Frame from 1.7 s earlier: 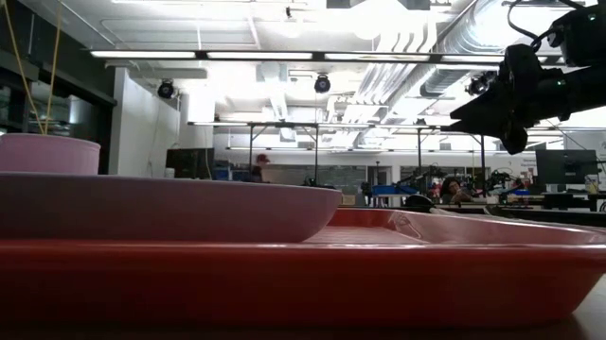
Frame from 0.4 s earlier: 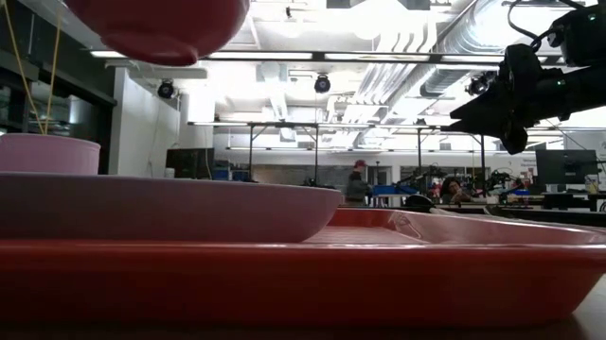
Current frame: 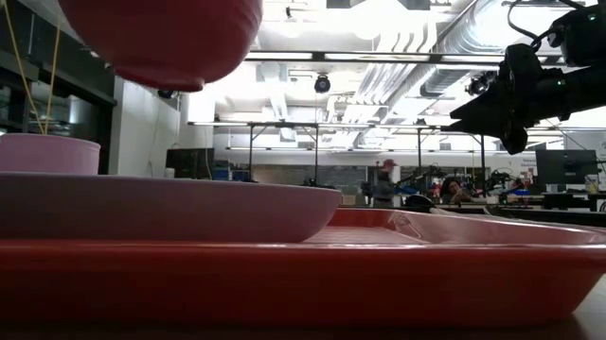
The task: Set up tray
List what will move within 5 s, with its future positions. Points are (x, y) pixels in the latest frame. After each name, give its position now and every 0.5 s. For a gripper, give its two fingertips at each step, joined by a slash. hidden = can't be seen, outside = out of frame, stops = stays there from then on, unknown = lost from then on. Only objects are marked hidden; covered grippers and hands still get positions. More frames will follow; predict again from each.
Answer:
pink bowl: (159, 26) (149, 45) (139, 64) (138, 71) (131, 105) (137, 115) (138, 136) (135, 149) stops
robot's left gripper: (128, 21)/(128, 21) (118, 53)/(119, 53) (115, 82)/(115, 82) (114, 88)/(114, 88) (109, 116)/(109, 115) (111, 124)/(112, 124) (112, 134)/(113, 133) (108, 142)/(114, 139) (110, 143)/(119, 139) (108, 139)/(118, 135) (111, 107)/(121, 103)

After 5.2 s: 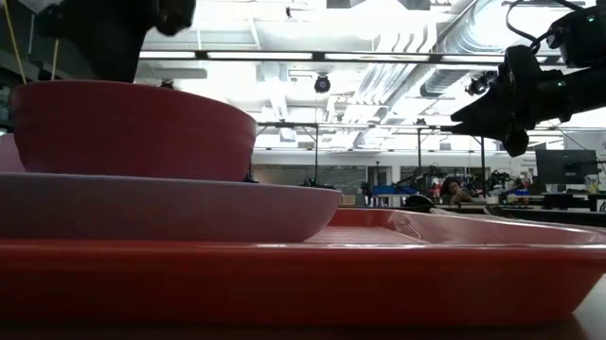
robot's left gripper: (114, 82)/(123, 77) outside outside outside outside (126, 14)/(127, 8) (125, 37)/(126, 31) (119, 18)/(118, 12) outside outside outside
robot's right gripper: (450, 119)/(451, 128) (453, 123)/(453, 132) (452, 123)/(453, 132) (453, 122)/(453, 131) (455, 107)/(452, 116) (459, 97)/(455, 106) (461, 88)/(455, 96) (458, 126)/(452, 134) (450, 122)/(446, 130) (455, 127)/(452, 136) (471, 159)/(470, 168)

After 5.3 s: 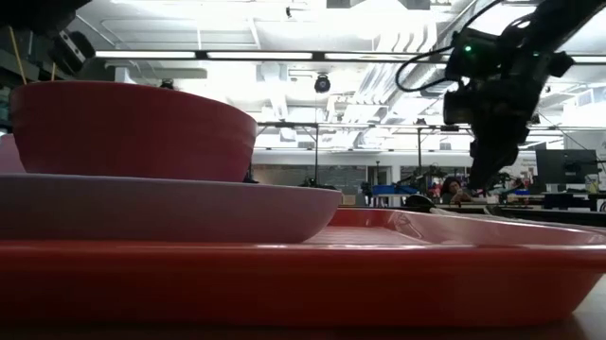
robot's right gripper: (470, 182)/(469, 187) (468, 197)/(469, 200) (464, 187)/(464, 189) (450, 193)/(446, 194) (446, 193)/(439, 193) (447, 195)/(441, 197) (463, 229)/(455, 229) (472, 236)/(464, 235) (476, 236)/(474, 236) (477, 234)/(477, 234) (459, 209)/(459, 209)

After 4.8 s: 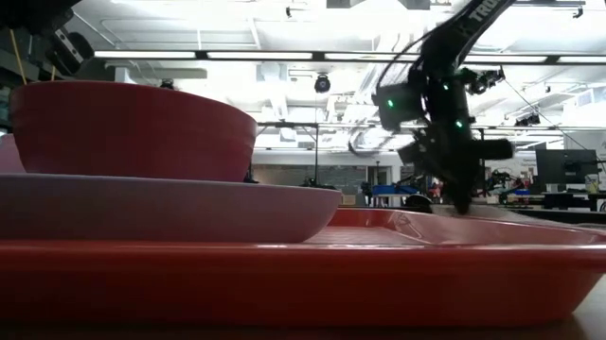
beige cloth napkin: (492, 218) (476, 211) (457, 203) (433, 186) (409, 170) (392, 156) (377, 136) (360, 85) (348, 41) (349, 18) (368, 11)
robot's right gripper: (464, 217)/(464, 217) (441, 197)/(441, 197) (427, 177)/(427, 177) (408, 149)/(408, 149) (394, 119)/(394, 119) (384, 100)/(384, 100) (377, 89)/(377, 89) (362, 29)/(362, 29) outside outside outside

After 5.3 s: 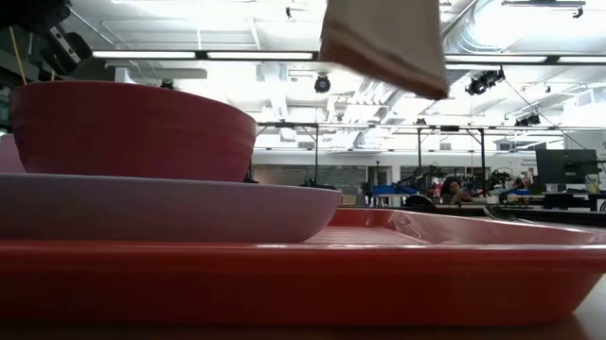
beige cloth napkin: (382, 9) (464, 11) (472, 39) (484, 61) (506, 73) (498, 125) (476, 162) (457, 193) (450, 204) (453, 210) (454, 211)
robot's right gripper: outside outside outside outside outside outside (402, 83)/(402, 83) (372, 137)/(372, 137) (353, 148)/(353, 148) (356, 171)/(356, 171) (358, 170)/(356, 171)

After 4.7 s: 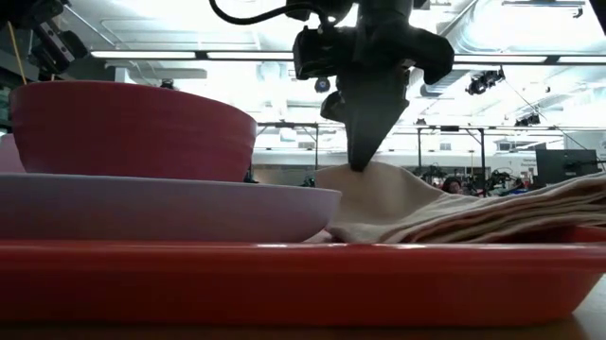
pink bowl: (134, 151) (134, 151) (134, 151) (134, 151) (134, 151) (134, 151) (134, 151) (127, 151) (116, 152) stops
beige cloth napkin: (453, 210) (454, 211) (461, 216) (462, 217) (462, 217) (462, 218) (462, 218) (455, 217) (444, 214) (439, 215) (427, 216)
red tray: (298, 266) (298, 266) (298, 266) (298, 266) (298, 266) (298, 266) (298, 266) (292, 266) (282, 266) stops
lavender plate: (156, 209) (156, 209) (156, 209) (156, 209) (156, 209) (156, 209) (156, 209) (151, 209) (143, 210) stops
robot's right gripper: (355, 171)/(355, 171) (360, 171)/(354, 173) (365, 173)/(352, 174) (414, 153)/(386, 166) (436, 199)/(404, 206) (420, 221)/(392, 226) (410, 237)/(384, 238) (378, 251)/(360, 247) (364, 250)/(354, 244) (355, 247)/(352, 245) (341, 242)/(341, 242)

